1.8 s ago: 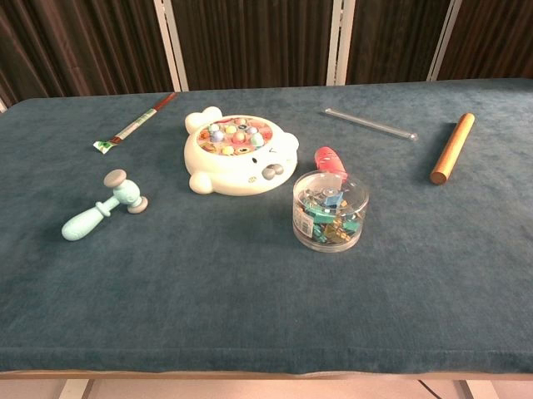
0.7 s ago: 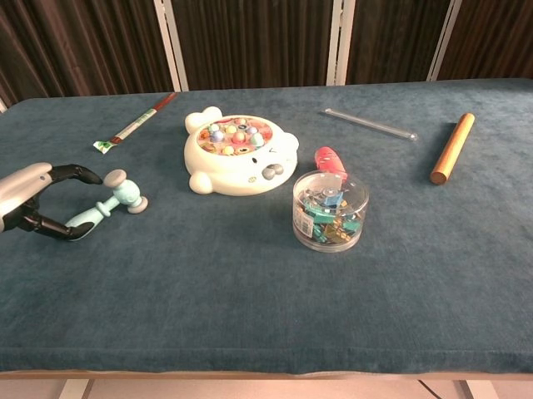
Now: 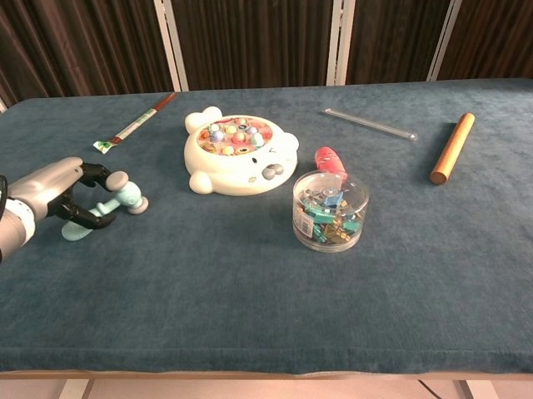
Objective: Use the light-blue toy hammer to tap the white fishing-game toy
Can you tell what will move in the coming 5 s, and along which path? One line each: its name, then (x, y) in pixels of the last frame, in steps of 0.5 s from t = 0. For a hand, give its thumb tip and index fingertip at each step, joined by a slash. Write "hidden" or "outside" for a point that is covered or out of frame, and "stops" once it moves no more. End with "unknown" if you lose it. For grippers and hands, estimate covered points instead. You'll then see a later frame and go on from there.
light-blue toy hammer: (107, 207) (107, 206) (106, 205) (105, 204) (104, 204) (102, 199) (96, 175) (89, 139) (131, 104) (176, 102) (191, 110)
left robot hand: (114, 217)/(116, 185) (111, 216)/(114, 190) (111, 213)/(114, 192) (111, 213)/(113, 194) (109, 213)/(112, 195) (107, 207)/(112, 190) (100, 183)/(105, 165) (93, 147)/(97, 127) (134, 112)/(138, 91) (178, 109)/(182, 92) (192, 117)/(193, 101)

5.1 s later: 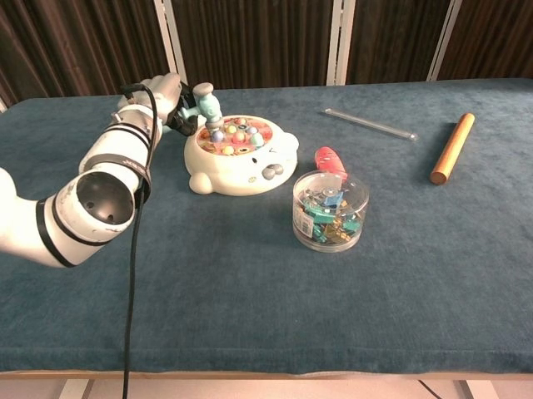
light-blue toy hammer: (193, 111) (197, 122) (211, 112) (220, 120) (226, 117) (184, 145) (147, 184) (154, 194) (152, 199) (152, 191) (152, 189)
left robot hand: (194, 119)/(195, 102) (198, 129)/(199, 113) (213, 119)/(213, 103) (221, 127)/(222, 110) (227, 124)/(228, 107) (188, 153)/(192, 135) (152, 191)/(155, 172) (159, 203)/(163, 180) (157, 212)/(170, 181) (161, 199)/(170, 169) (160, 196)/(167, 164)

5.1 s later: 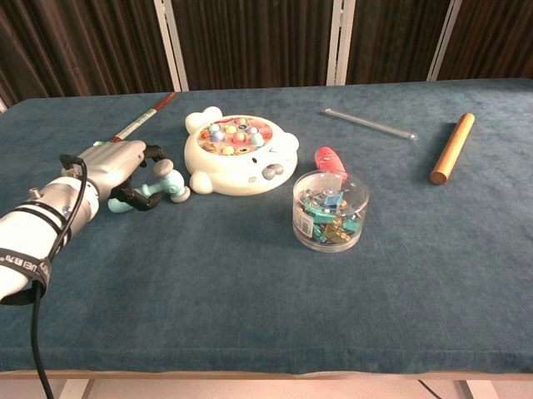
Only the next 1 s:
robot's left hand: (161, 174) (160, 162) outside

